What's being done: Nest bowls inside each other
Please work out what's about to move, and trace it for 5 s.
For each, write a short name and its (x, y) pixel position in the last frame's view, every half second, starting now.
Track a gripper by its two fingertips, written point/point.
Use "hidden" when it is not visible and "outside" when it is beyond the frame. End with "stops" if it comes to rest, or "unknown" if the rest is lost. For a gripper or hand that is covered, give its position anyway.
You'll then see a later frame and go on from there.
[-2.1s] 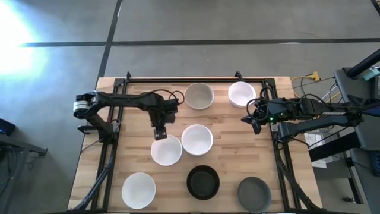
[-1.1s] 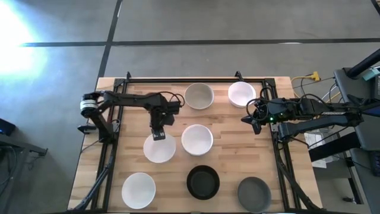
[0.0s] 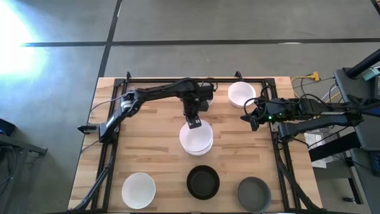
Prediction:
robot's left gripper: (192, 123)/(192, 123) (194, 125)/(194, 125) (191, 126)/(191, 126) (191, 123)/(192, 128) (187, 112)/(189, 119) (176, 109)/(177, 114) (163, 113)/(164, 117) (165, 111)/(167, 115) (168, 113)/(169, 117) (164, 113)/(165, 117) (151, 107)/(152, 111)
robot's right gripper: (240, 118)/(240, 118) (240, 118)/(240, 118) (240, 119)/(240, 119) (240, 119)/(240, 119) (224, 120)/(224, 120) (203, 129)/(203, 129) (200, 132)/(200, 132) (201, 124)/(201, 124) (201, 105)/(202, 105) (196, 111)/(196, 107) (193, 110)/(193, 106)

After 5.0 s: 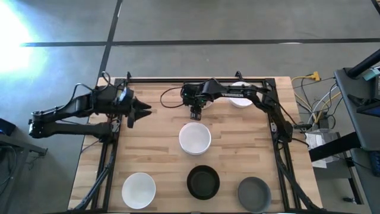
beige bowl: (199, 96) (199, 96) (198, 102) (192, 126) (194, 133) (194, 136) (194, 137) stops
robot's left gripper: (151, 107)/(152, 111) (152, 107)/(153, 112) (155, 103)/(156, 108) (145, 99)/(145, 105) (134, 104)/(133, 109) stops
robot's right gripper: (193, 110)/(193, 106) (197, 108)/(197, 108) (197, 115)/(197, 115) (195, 139)/(195, 139) (197, 150)/(197, 150) (197, 152)/(197, 152) (196, 154)/(195, 150) (188, 154)/(188, 154) (189, 156)/(189, 156) (191, 153)/(191, 153) (189, 123)/(189, 123)

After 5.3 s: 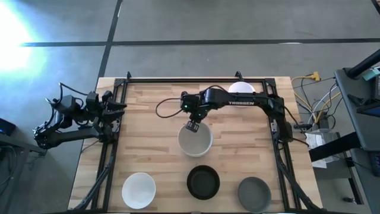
white bowl: (242, 95) (242, 95) (242, 95) (242, 95) (242, 95) (242, 95) (242, 95) (242, 95) (242, 95) (238, 89) (231, 87)
robot's left gripper: (132, 106)/(131, 111) (132, 106)/(131, 112) (132, 105)/(132, 111) (132, 105)/(131, 111) (132, 104)/(132, 109) (132, 104)/(132, 109) (135, 101)/(136, 106) (144, 99)/(144, 104) (148, 99)/(148, 103) (150, 96)/(151, 101) (154, 95)/(155, 99)
robot's right gripper: (193, 119)/(193, 119) (194, 121)/(194, 121) (197, 120)/(197, 120) (203, 115)/(203, 115) (205, 113)/(205, 113) (223, 105)/(225, 103) (236, 104)/(241, 101) (234, 107)/(238, 104) (233, 106)/(234, 105) (231, 96)/(231, 96) (224, 93)/(225, 93)

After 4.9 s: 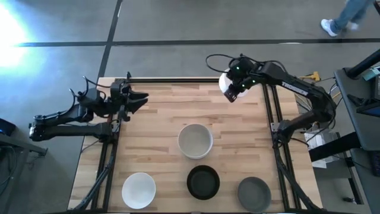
white bowl: (234, 83) (217, 100) (201, 117) (198, 124) (195, 130) (195, 133) (195, 133) (196, 138) stops
robot's left gripper: (153, 95)/(154, 100) (156, 97)/(156, 100) (147, 113)/(144, 117) (139, 127)/(137, 132) (146, 124)/(144, 130) (143, 144)/(142, 147) (139, 141)/(139, 143) stops
robot's right gripper: (226, 92)/(226, 92) (216, 109)/(216, 109) (201, 128)/(201, 128) (198, 133)/(198, 133) (192, 146)/(192, 146) (191, 147)/(191, 147) (193, 147)/(193, 147) (193, 153)/(193, 153) (194, 154)/(195, 153) (185, 152)/(186, 149) (191, 152)/(191, 152)

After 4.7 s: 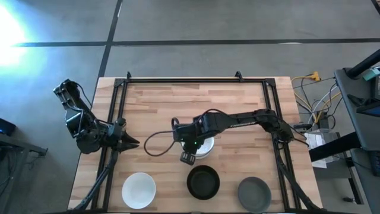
white bowl: (139, 190) (139, 190) (139, 190) (139, 190) (139, 190) (139, 190) (139, 190) (158, 174) (184, 135) (196, 137) (199, 135)
robot's left gripper: (140, 143)/(139, 145) (140, 143)/(139, 146) (134, 157)/(133, 159) (130, 174)/(129, 176) (134, 170)/(133, 175) (140, 172)/(140, 179) (141, 175)/(142, 179) (152, 172)/(152, 172) (179, 124)/(179, 124) (190, 129)/(190, 129) (192, 125)/(192, 125)
robot's right gripper: (186, 151)/(186, 151) (190, 152)/(190, 152) (185, 140)/(185, 140) (201, 141)/(201, 141) (203, 134)/(203, 134) (210, 123)/(210, 123) (228, 119)/(228, 119) (246, 119)/(246, 119) (245, 124)/(245, 124) stops

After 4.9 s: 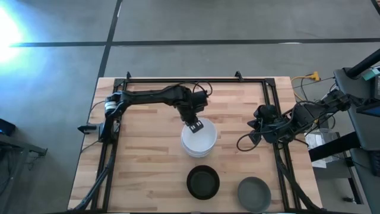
robot's left gripper: (193, 124)/(193, 124) (192, 127)/(192, 127) (190, 124)/(193, 129) (186, 116)/(191, 123) (173, 97)/(178, 105) (151, 109)/(156, 116) (146, 112)/(149, 119) (155, 121)/(158, 129) (155, 123)/(157, 130) (156, 124)/(158, 131) (156, 127)/(157, 134)
robot's right gripper: (247, 123)/(247, 123) (247, 124)/(247, 124) (244, 125)/(244, 125) (228, 124)/(228, 124) (196, 116)/(196, 116) (183, 121)/(183, 121) (194, 129)/(194, 129) (200, 145)/(200, 145) (204, 148)/(204, 148) (246, 166)/(246, 163) (256, 176)/(256, 171)

